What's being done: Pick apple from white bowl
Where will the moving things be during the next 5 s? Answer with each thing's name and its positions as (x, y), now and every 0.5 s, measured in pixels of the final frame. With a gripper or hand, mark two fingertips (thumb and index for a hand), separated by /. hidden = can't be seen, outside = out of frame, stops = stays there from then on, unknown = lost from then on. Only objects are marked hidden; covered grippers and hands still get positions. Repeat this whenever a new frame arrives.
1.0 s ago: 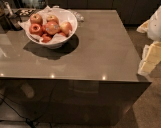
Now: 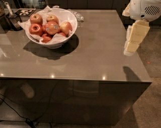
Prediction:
robot gripper: (128, 55)/(123, 15) (120, 50)/(116, 12) (108, 41)/(105, 7) (95, 32)/(93, 2) (85, 25)/(83, 0) (77, 21)/(76, 0) (73, 21)/(71, 0) (68, 22)/(66, 0) (65, 24)/(62, 0) (62, 27)/(58, 2) (60, 31)/(55, 4)

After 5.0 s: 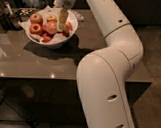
red apple with stickers: (52, 28) (52, 28) (52, 28) (52, 28) (52, 28) (52, 28) (52, 27) (52, 28) (51, 29) (51, 27) (48, 23)
robot gripper: (60, 31)/(55, 4) (56, 38)/(52, 12) (55, 38)/(51, 13) (55, 38)/(51, 13) (54, 37)/(51, 14) (54, 37)/(51, 17) (54, 38)/(51, 20) (54, 37)/(51, 23) (53, 36)/(51, 24) (52, 35)/(50, 23) (50, 31)/(48, 19)
human hand: outside outside outside outside outside outside (144, 22)/(146, 24) (135, 19)/(137, 22) (126, 20)/(128, 23) outside outside

